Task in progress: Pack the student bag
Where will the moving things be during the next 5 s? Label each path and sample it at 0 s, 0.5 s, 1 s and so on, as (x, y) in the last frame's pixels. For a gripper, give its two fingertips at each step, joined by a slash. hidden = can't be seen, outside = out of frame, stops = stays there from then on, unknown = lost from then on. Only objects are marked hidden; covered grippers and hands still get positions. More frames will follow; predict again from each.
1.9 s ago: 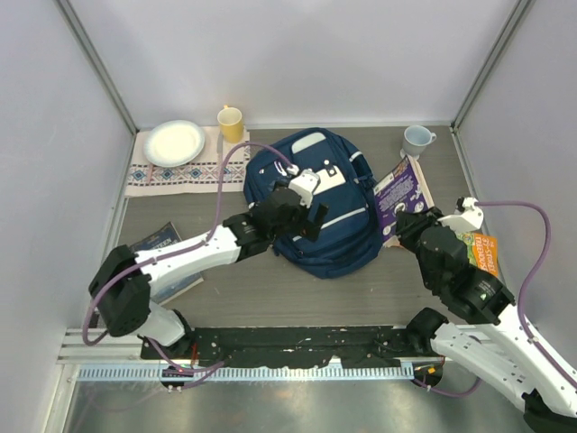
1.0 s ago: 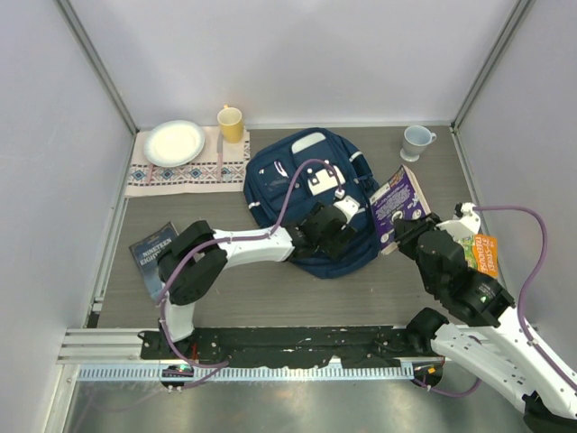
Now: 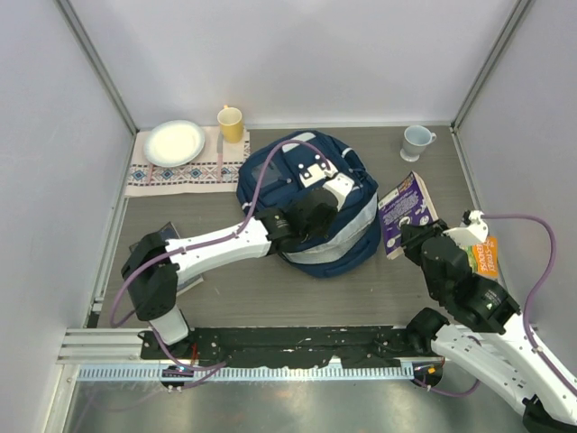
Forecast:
navy blue backpack: (311, 202) (308, 200) (305, 199) (304, 200) (307, 203) (311, 210) (309, 211) (308, 213) (305, 212) (301, 211) (297, 212)
purple book: (408, 215) (396, 214) (385, 213) (359, 219) (339, 220) (330, 212) hidden hidden hidden hidden hidden
robot's left gripper: (326, 217)/(327, 218) (324, 207)/(324, 208) (310, 181)/(310, 181) (312, 185)/(313, 185) (319, 191)/(319, 191) (321, 192)/(321, 192) (318, 193)/(318, 193) (317, 192)/(318, 192) (312, 198)/(312, 198) (312, 206)/(312, 206) (274, 206)/(301, 205)
robot's right gripper: (403, 227)/(409, 231) (405, 229)/(409, 234) (396, 229)/(400, 233) (360, 232)/(364, 236) (335, 224)/(338, 227) (327, 214)/(330, 218) (319, 210)/(322, 214) (313, 211)/(321, 219) (324, 222)/(326, 224) (357, 219)/(362, 225) (376, 211)/(389, 222)

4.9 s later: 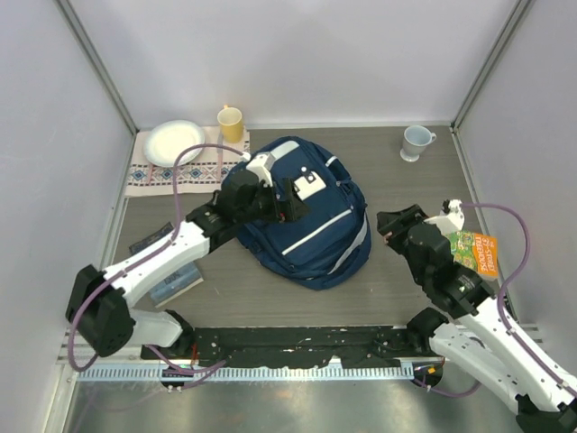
dark blue Nineteen Eighty-Four book: (166, 263) (166, 263) (166, 263) (168, 262) (178, 255) (183, 250) (187, 246) (193, 242) (209, 238) (219, 222) (232, 217)
robot's left gripper: (283, 208)/(308, 208) (182, 215)/(214, 201) (128, 271)/(146, 242) (142, 284)/(158, 257) (155, 268)/(172, 242) (166, 259)/(183, 235) (170, 258)/(186, 234) (171, 260)/(187, 237) (151, 234)/(170, 208) (149, 226)/(170, 200) (170, 210)/(187, 188)
robot's right gripper: (379, 215)/(392, 226) (316, 223)/(333, 228) (291, 230)/(307, 232) (283, 238)/(298, 239) (247, 245)/(262, 242) (214, 250)/(230, 246) (212, 251)/(223, 248) (217, 250)/(219, 249) (221, 239)/(223, 239) (228, 215)/(231, 215) (252, 196)/(254, 196)

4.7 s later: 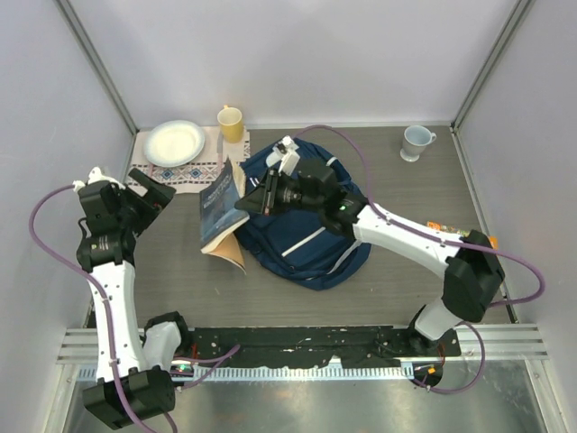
dark blue Nineteen Eighty-Four book: (224, 212) (241, 222) (258, 233) (268, 239) (266, 240) (263, 240) (260, 233) (255, 220) (251, 207) (256, 199) (261, 191)
robot's left gripper: (153, 213)/(173, 189) (180, 208)/(195, 188) (220, 217)/(232, 200) (235, 245)/(248, 228) (250, 243)/(262, 230) (253, 239)/(260, 231) (247, 241)/(256, 234) (251, 235)/(254, 233) (241, 203)/(244, 201) (246, 184)/(247, 182) (252, 185)/(253, 183)
robot's right gripper: (237, 205)/(240, 206) (263, 190)/(266, 190) (276, 221)/(279, 221) (296, 249)/(298, 249) (297, 250)/(299, 251) (292, 254)/(295, 255) (287, 254)/(290, 255) (286, 253)/(292, 255) (293, 229)/(309, 234) (282, 228)/(291, 238) (276, 216)/(281, 228)

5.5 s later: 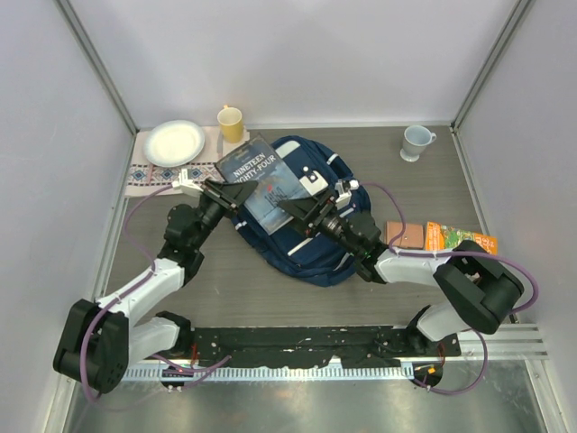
dark blue Nineteen Eighty-Four book: (265, 184) (274, 187) (284, 190) (309, 193) (360, 196) (407, 199) (409, 201) (406, 204) (406, 207) (385, 215) (355, 222)
robot's left gripper: (255, 184)/(256, 182) (255, 184)/(256, 182) (258, 187)/(259, 183) (251, 204)/(266, 194) (280, 214)/(308, 219) (302, 217)/(330, 232) (315, 230)/(340, 248) (319, 237)/(329, 244) (323, 237)/(323, 237) (313, 213)/(314, 213) (308, 204)/(308, 204)
robot's right gripper: (279, 203)/(281, 215) (285, 193)/(284, 203) (284, 200)/(284, 203) (328, 202)/(332, 205) (389, 201)/(394, 205) (402, 209)/(407, 212) (403, 214)/(409, 217) (400, 216)/(406, 219) (400, 217)/(406, 221) (390, 222)/(395, 225) (349, 236)/(353, 239)

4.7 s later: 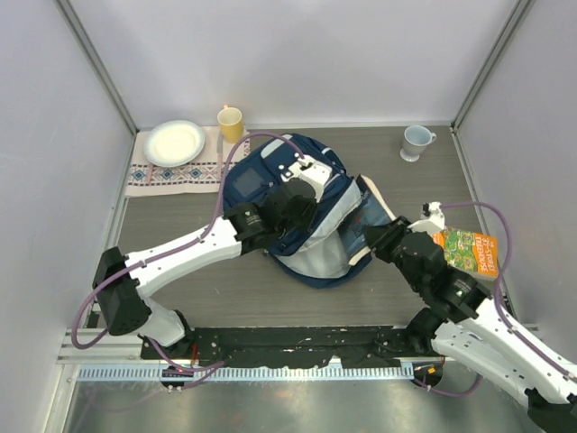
navy blue backpack: (300, 208) (300, 209) (299, 209) (298, 211) (298, 212) (298, 214) (298, 214) (296, 217) (292, 219) stops
dark blue Nineteen Eighty-Four book: (364, 221) (345, 223) (327, 225) hidden hidden hidden hidden hidden hidden hidden hidden
robot's left gripper: (312, 210)/(312, 211) (307, 202)/(308, 202) (311, 205)/(312, 205) (303, 203)/(304, 203) (304, 204)/(304, 204) (303, 206)/(303, 206) (302, 208)/(303, 208) (286, 220)/(300, 224) (275, 218)/(302, 226) stops
robot's right gripper: (364, 229)/(369, 232) (335, 237)/(338, 240) (325, 227)/(327, 229) (302, 207)/(304, 210) (293, 207)/(297, 212) (300, 218)/(313, 229) (325, 216)/(340, 227) (372, 217)/(396, 236) (463, 220)/(478, 250) (463, 247)/(476, 276) (458, 247)/(466, 266)

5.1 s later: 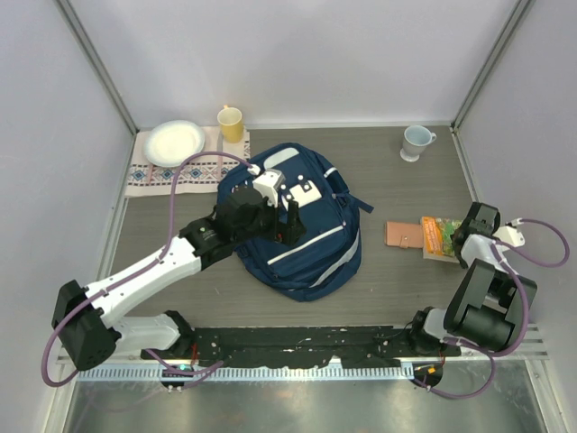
orange and green book: (457, 241) (441, 223) (429, 219) (421, 216) (421, 217) (421, 222) (418, 238) stops
brown leather wallet: (404, 235) (394, 233) (386, 232) (380, 231) (378, 235) (375, 238) stops
robot's left gripper: (278, 220)/(305, 229) (280, 222)/(307, 232) (280, 221)/(307, 231) (280, 220)/(307, 230) (280, 221)/(307, 231) (280, 220)/(307, 230) (278, 218)/(306, 228) (283, 216)/(310, 225) (358, 195)/(380, 200) (391, 215)/(413, 217) (395, 229)/(418, 228)
robot's right gripper: (459, 247)/(466, 262) (449, 231)/(454, 237) (429, 227)/(443, 242) (422, 226)/(429, 239) (428, 231)/(428, 232) (438, 219)/(439, 220) (442, 192)/(442, 192) (436, 205)/(450, 225) (437, 228)/(449, 248) (432, 236)/(444, 256) (431, 234)/(442, 253)

